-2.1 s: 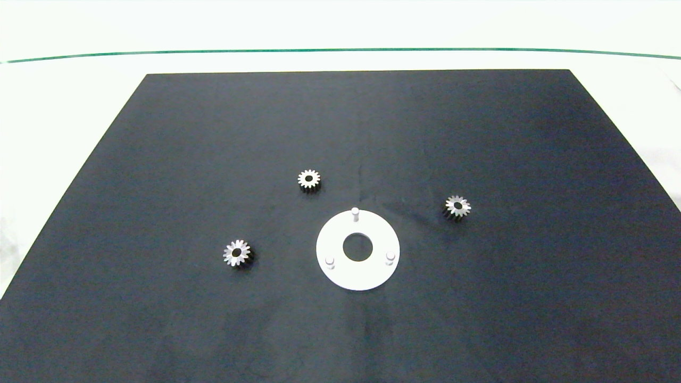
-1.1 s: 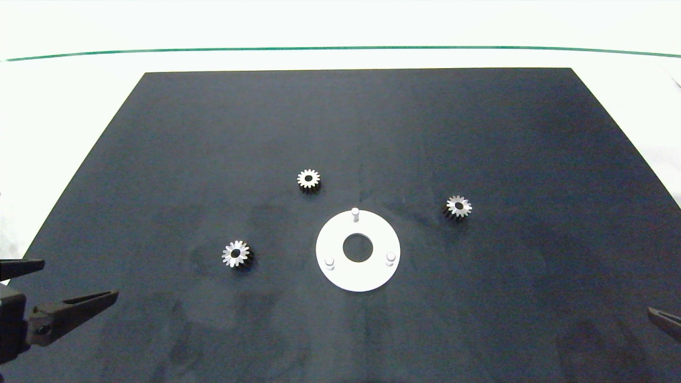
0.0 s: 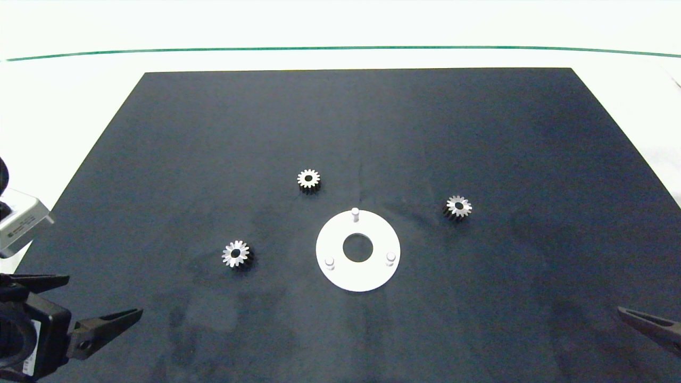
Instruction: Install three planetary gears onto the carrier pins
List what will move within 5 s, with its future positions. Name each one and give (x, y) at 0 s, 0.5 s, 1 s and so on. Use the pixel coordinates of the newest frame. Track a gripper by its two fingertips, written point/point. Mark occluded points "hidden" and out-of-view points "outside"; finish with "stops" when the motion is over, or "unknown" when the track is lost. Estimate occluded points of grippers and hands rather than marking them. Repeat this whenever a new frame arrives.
robot's left gripper: (62, 281)/(136, 311) (98, 275)/(167, 301) (99, 264)/(169, 282) (110, 259)/(178, 275) (110, 260)/(178, 276) (107, 260)/(176, 276) (99, 261)/(169, 277) (94, 258)/(166, 274) stops
robot's right gripper: (627, 307)/outside (591, 273)/(652, 241) (540, 248)/(590, 215) (495, 224)/(539, 193) (471, 219)/(512, 191) (457, 214)/(497, 186) (446, 214)/(484, 188) (446, 213)/(479, 191) (447, 212)/(474, 194) (447, 209)/(468, 194) (449, 207)/(464, 197)

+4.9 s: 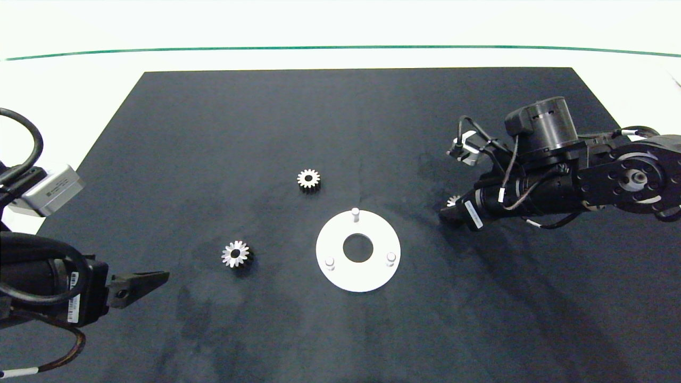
small metal gear: (458, 209) (456, 209) (455, 207) (458, 199) (444, 190) (407, 205) (393, 224) (391, 238) (388, 244) (387, 247) (387, 249)
robot's left gripper: (90, 259)/(162, 274) (89, 258)/(161, 274) (88, 259)/(161, 274) (86, 260)/(159, 275) (82, 258)/(156, 273) (57, 254)/(136, 266) (33, 254)/(117, 264) (16, 256)/(104, 264) stops
robot's right gripper: (449, 207)/(465, 196) (450, 205)/(460, 198) (453, 201)/(457, 198) (457, 194)/(459, 193) (441, 184)/(443, 183) (403, 201)/(405, 199) (390, 224)/(392, 222) (391, 229)/(392, 228) (384, 239)/(386, 237) stops

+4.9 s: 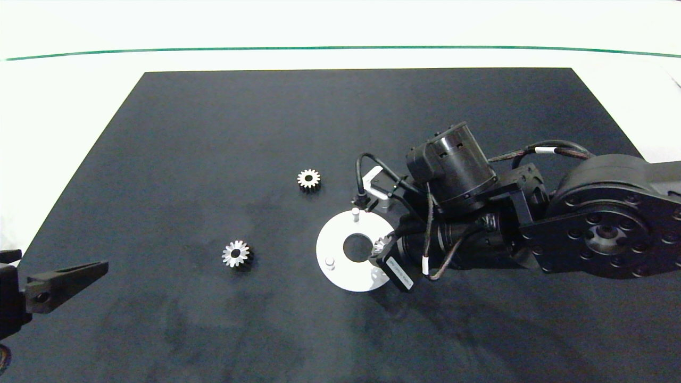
robot's left gripper: (13, 256)/(102, 265) (14, 258)/(103, 267) (14, 257)/(102, 267) (13, 258)/(101, 268) (14, 259)/(102, 269) (14, 243)/(103, 257) (88, 234)/(160, 258) (153, 261)/(214, 295) (215, 245)/(268, 279) (226, 233)/(273, 265) (213, 231)/(259, 262)
robot's right gripper: (383, 243)/(384, 242) (384, 245)/(385, 243) (391, 245)/(392, 243) (390, 245)/(391, 243) (369, 267)/(407, 224) (369, 256)/(411, 216) (451, 215)/(509, 185) (556, 211)/(629, 187) (588, 198)/(664, 171) (604, 196)/(680, 168) (610, 198)/outside

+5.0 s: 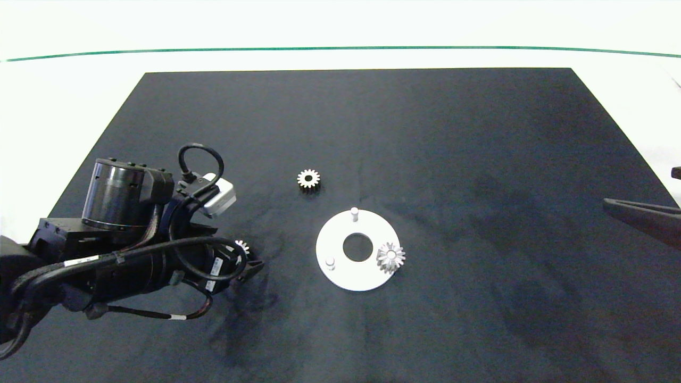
small metal gear: (237, 255) (237, 255) (237, 255) (237, 255) (239, 256) (242, 257) (244, 258) (246, 259) (252, 252) (272, 246) (300, 243)
robot's left gripper: (213, 231)/(259, 262) (213, 236)/(257, 268) (218, 235)/(262, 268) (224, 242)/(261, 272) (230, 245)/(261, 270) (233, 246)/(256, 265) (237, 249)/(254, 264) (240, 254)/(250, 263) (241, 245)/(249, 252) (269, 238)/(277, 247) (301, 231)/(310, 240)
robot's right gripper: (610, 198)/outside (611, 198)/outside (613, 198)/outside (615, 198)/outside (616, 198)/outside (617, 198)/outside (621, 197)/outside (625, 196)/outside (627, 196)/outside (628, 196)/outside (633, 197)/outside

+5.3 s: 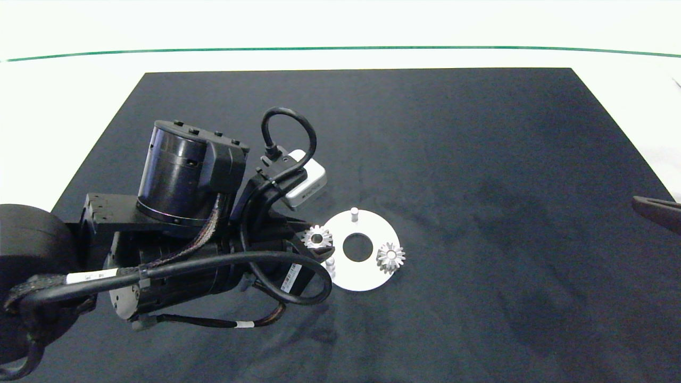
small metal gear: (318, 240) (320, 249) (323, 253) stops
robot's left gripper: (314, 233)/(323, 243) (317, 241)/(326, 251) (324, 241)/(333, 251) (324, 249)/(333, 258) (325, 250)/(333, 259) (325, 249)/(333, 259) stops
robot's right gripper: (640, 196)/outside (642, 195)/outside (645, 194)/outside (648, 194)/outside (652, 194)/outside (655, 194)/outside (655, 194)/outside (655, 194)/outside (657, 194)/outside (658, 195)/outside (654, 200)/outside

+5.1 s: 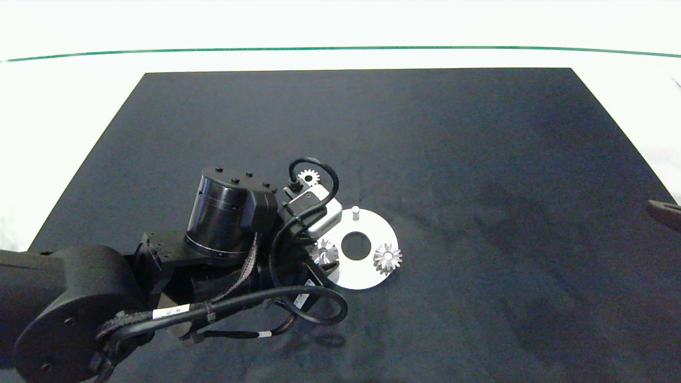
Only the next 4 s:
robot's left gripper: (320, 247)/(328, 257) (321, 244)/(329, 254) (321, 245)/(329, 254) (319, 241)/(327, 250) (320, 244)/(328, 254) (305, 228)/(345, 277) (309, 210)/(352, 258) (298, 150)/(352, 179) (295, 155)/(338, 183)

